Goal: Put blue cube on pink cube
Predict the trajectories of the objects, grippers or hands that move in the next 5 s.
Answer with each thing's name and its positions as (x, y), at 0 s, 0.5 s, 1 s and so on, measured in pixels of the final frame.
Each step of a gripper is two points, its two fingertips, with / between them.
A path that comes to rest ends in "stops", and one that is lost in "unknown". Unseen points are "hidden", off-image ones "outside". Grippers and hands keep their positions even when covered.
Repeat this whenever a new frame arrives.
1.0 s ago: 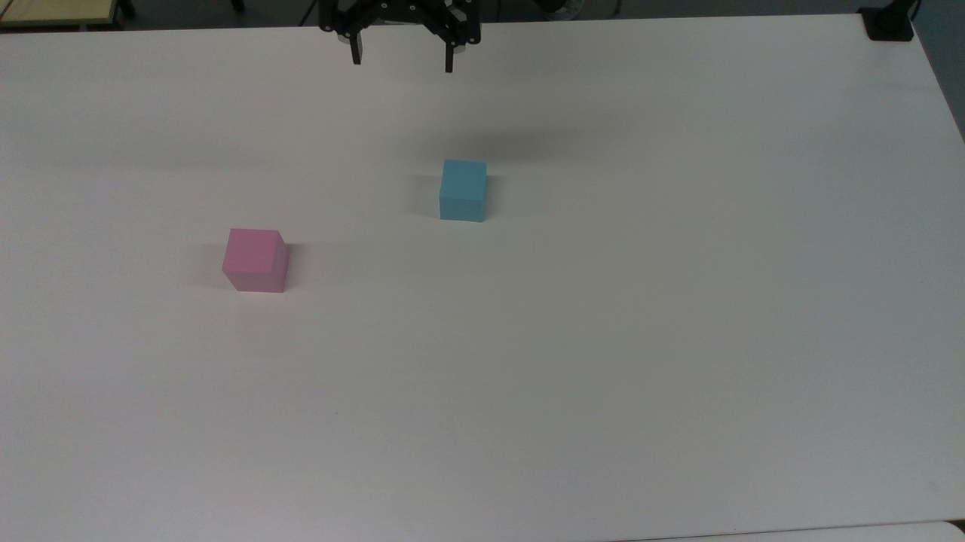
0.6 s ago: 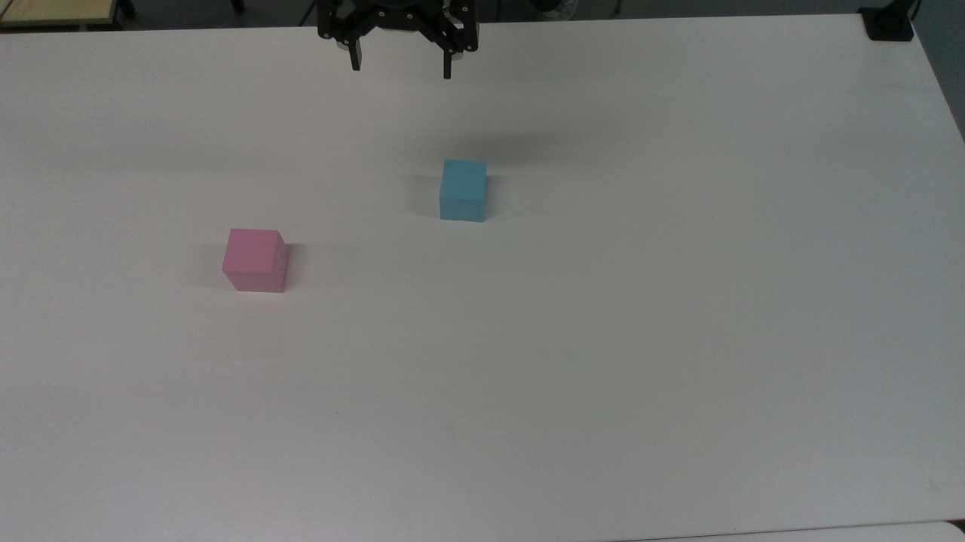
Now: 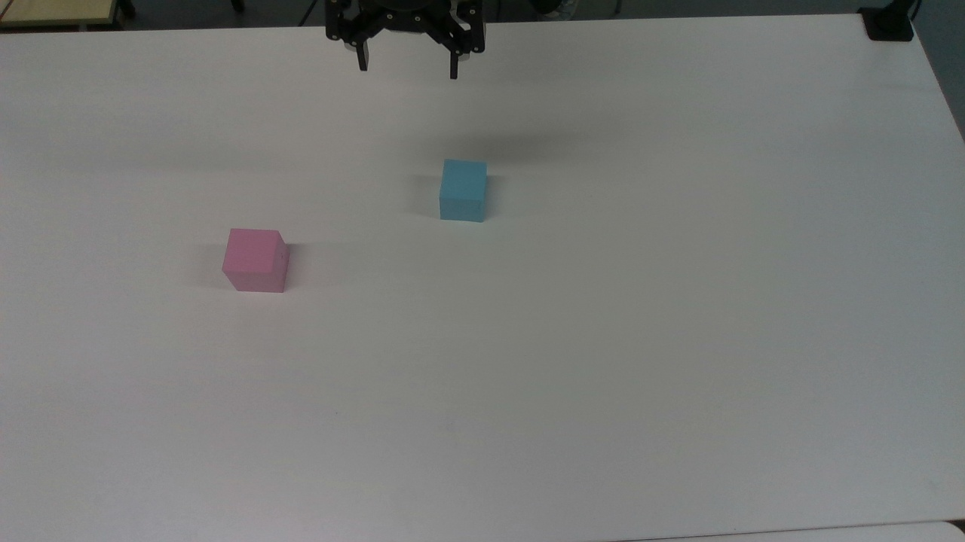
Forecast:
blue cube: (463, 190) (463, 190) (463, 190) (463, 190) (463, 190) (463, 190) (465, 191) (416, 150) (296, 158) (244, 212) (230, 226)
black two-finger gripper: (363, 69)/(454, 77) (368, 60)/(457, 68) (376, 53)/(465, 60) (393, 70)/(480, 75) (421, 155)/(495, 161) (430, 186)/(497, 191) (440, 195)/(490, 200) (387, 157)/(441, 162) (265, 164)/(323, 171) (212, 216)/(271, 226) (199, 229)/(256, 238)

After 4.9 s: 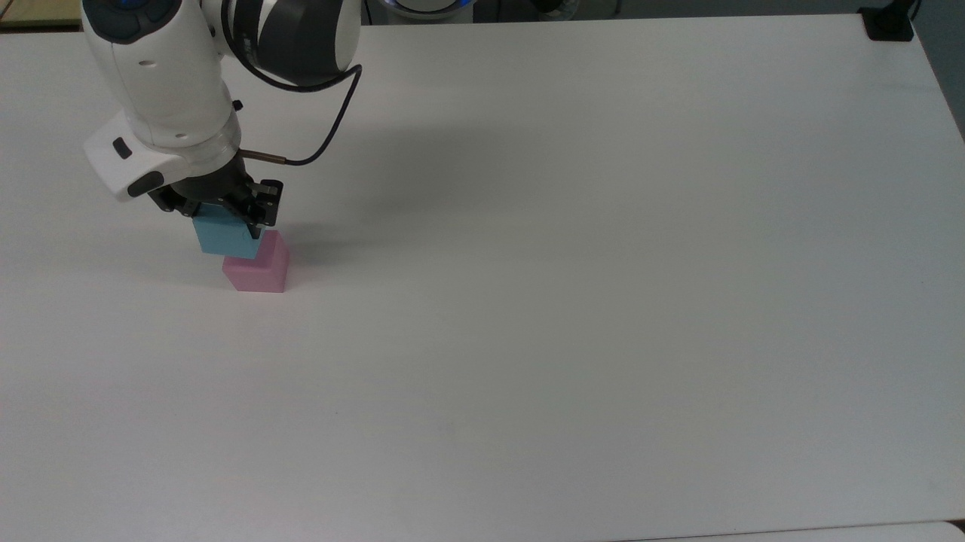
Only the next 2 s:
black two-finger gripper: (198, 227)/(255, 236) (201, 234)/(262, 244) (198, 236)/(275, 245) (185, 210)/(271, 220) (282, 108)/(375, 113)

